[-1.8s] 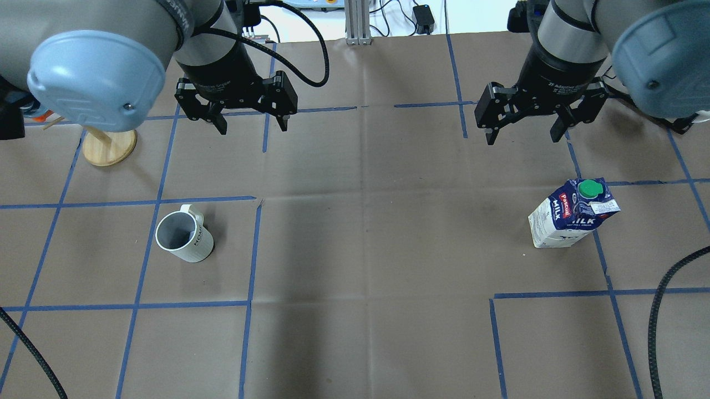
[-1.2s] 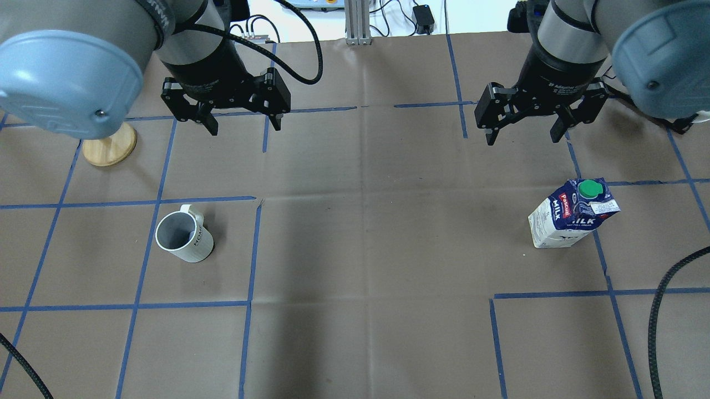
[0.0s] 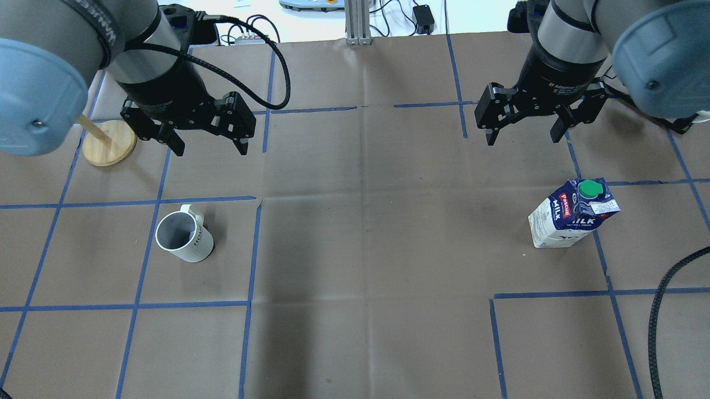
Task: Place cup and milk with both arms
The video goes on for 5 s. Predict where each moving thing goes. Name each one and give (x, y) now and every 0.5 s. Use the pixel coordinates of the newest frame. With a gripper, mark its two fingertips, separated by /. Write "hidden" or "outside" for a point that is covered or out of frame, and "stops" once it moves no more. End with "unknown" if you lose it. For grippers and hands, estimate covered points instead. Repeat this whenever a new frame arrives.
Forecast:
white mug: (184, 235) (184, 235) (184, 235) (184, 235) (184, 235) (184, 235) (183, 236) (180, 238) (189, 231) (231, 196) (273, 160)
robot's left gripper: (177, 159)/(233, 158) (137, 188)/(190, 188) (139, 199)/(186, 200) (134, 205)/(177, 207) (141, 212)/(182, 216) (146, 215)/(186, 218) (144, 227)/(181, 229) (155, 238)/(173, 238) (162, 237)/(163, 237) (175, 203)/(177, 203) (236, 163)/(238, 162)

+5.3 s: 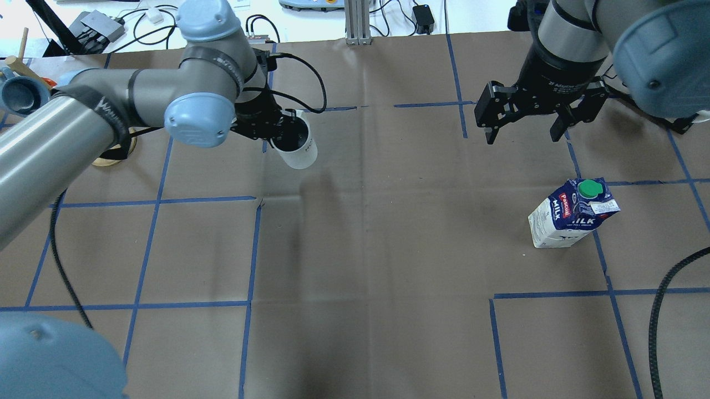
white mug: (295, 142) (330, 126) (342, 125) (342, 129) stops
robot's left gripper: (275, 143)/(276, 143) (315, 125)/(317, 125) (324, 126)/(326, 126) (324, 130)/(325, 130) (323, 132)/(325, 132) (317, 133)/(330, 131) (298, 120)/(337, 113) (262, 110)/(312, 104) (213, 146)/(271, 143) (162, 183)/(219, 179) (154, 190)/(211, 188)
robot's right gripper: (492, 138)/(551, 136) (492, 138)/(551, 135) (492, 138)/(551, 136) (492, 138)/(551, 136) (491, 139)/(551, 137) (492, 139)/(551, 137) (520, 139)/(578, 133) (588, 150)/(645, 143) (594, 169)/(649, 163) (579, 179)/(632, 177) (566, 189)/(617, 189)

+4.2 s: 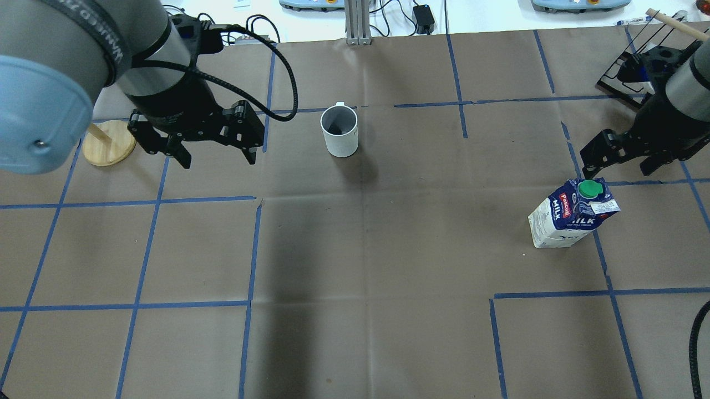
blue and white milk carton: (570, 215) (570, 215) (570, 215) (570, 215) (571, 212) (580, 186) (570, 156) (477, 120) (402, 113) (383, 120) (382, 120)
robot's left gripper: (196, 161)/(255, 158) (157, 188)/(214, 186) (148, 188)/(206, 187) (140, 191)/(199, 190) stops
robot's right gripper: (590, 171)/(644, 167) (575, 181)/(627, 181) (565, 192)/(614, 192) (562, 198)/(608, 198) (571, 202)/(605, 202) (585, 178)/(619, 177) (577, 139)/(612, 137) (465, 93)/(496, 91) (384, 97)/(411, 95) (373, 101)/(400, 100) (370, 98)/(405, 97)

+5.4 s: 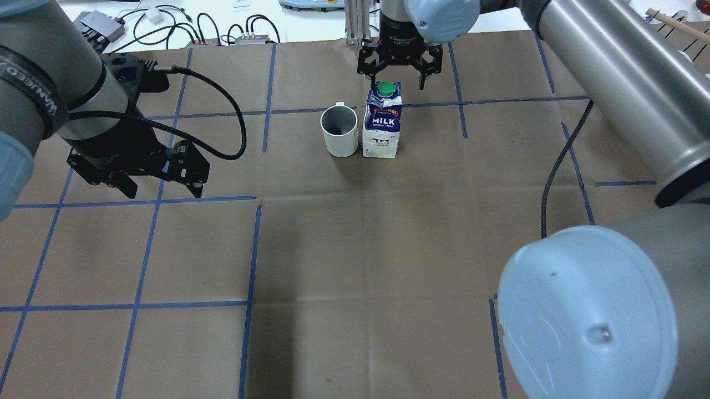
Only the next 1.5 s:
robot's right gripper: (377, 85)/(420, 85) (422, 81)/(474, 77) (490, 121)/(549, 118) (495, 153)/(555, 152)

